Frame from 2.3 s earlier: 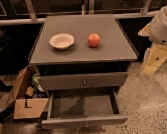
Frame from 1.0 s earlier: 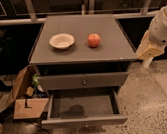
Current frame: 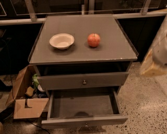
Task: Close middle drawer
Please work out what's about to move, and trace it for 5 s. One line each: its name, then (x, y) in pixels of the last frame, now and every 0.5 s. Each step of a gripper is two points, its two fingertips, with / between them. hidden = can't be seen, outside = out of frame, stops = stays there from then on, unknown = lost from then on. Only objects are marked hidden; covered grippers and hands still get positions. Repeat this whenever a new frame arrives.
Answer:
robot gripper: (142, 75)/(140, 72) (143, 99)/(141, 97) (140, 112)/(139, 110) (138, 119)/(136, 117) (134, 128)/(132, 127) (131, 133)/(129, 133) (128, 133)/(126, 133) (124, 133)/(122, 133) (121, 133)/(119, 133) (118, 133)/(116, 133) (114, 131)/(112, 130)

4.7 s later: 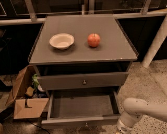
gray wooden drawer: (84, 108) (84, 108) (84, 108) (84, 107) (84, 104) (84, 100) (83, 99) (83, 98) (83, 97) (83, 95) (83, 94)
robot gripper: (117, 133)/(115, 133) (113, 130)/(111, 129) (111, 128)/(109, 126) (110, 125)/(108, 123) (109, 120)/(107, 119) (109, 116)/(107, 115) (108, 115)/(106, 114) (106, 111)/(105, 110) (105, 108)/(104, 106) (105, 106)/(104, 104) (105, 104)/(103, 102)

